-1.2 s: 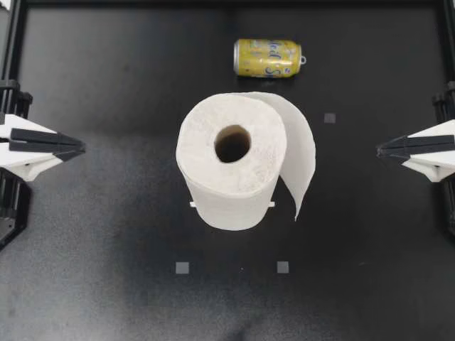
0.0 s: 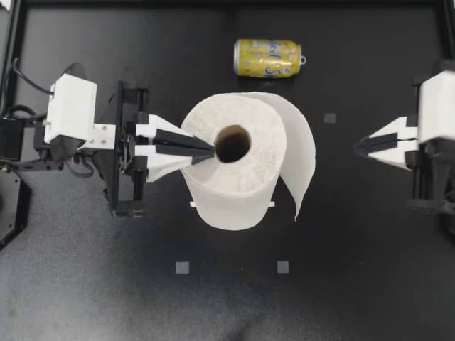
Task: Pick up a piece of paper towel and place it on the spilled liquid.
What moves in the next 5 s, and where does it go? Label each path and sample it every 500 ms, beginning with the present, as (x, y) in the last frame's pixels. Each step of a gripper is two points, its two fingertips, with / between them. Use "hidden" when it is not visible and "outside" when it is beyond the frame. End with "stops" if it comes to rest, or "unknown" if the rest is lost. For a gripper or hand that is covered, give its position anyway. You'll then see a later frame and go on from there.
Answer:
white paper towel sheet: (294, 151) (293, 151) (292, 151) (293, 151) (294, 151) (297, 147) (310, 142) (326, 139) (371, 126) (395, 92) (374, 96)
right gripper: (353, 151)/(353, 146) (344, 175)/(346, 170) (304, 217)/(318, 202) (291, 215)/(326, 194) (287, 176)/(330, 160) (298, 146)/(315, 143) (323, 139)/(331, 138) (350, 137)/(355, 136) (415, 116)/(420, 114) (432, 79)/(436, 77) (405, 78)/(408, 75)

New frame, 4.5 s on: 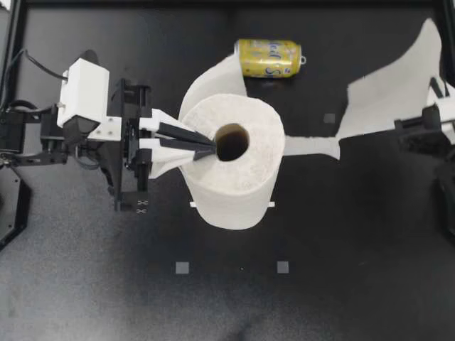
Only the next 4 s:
white paper towel sheet: (395, 92) (374, 96) (354, 100) (336, 102) (331, 95) (327, 88) (324, 84) stops
right gripper: (432, 79)/(436, 77) (405, 78)/(408, 75) (378, 76)/(380, 73) (355, 74)/(357, 71) (347, 69)/(349, 65) (339, 63)/(341, 59) (332, 57)/(334, 52) (328, 50)/(327, 40) (323, 44)/(320, 29)

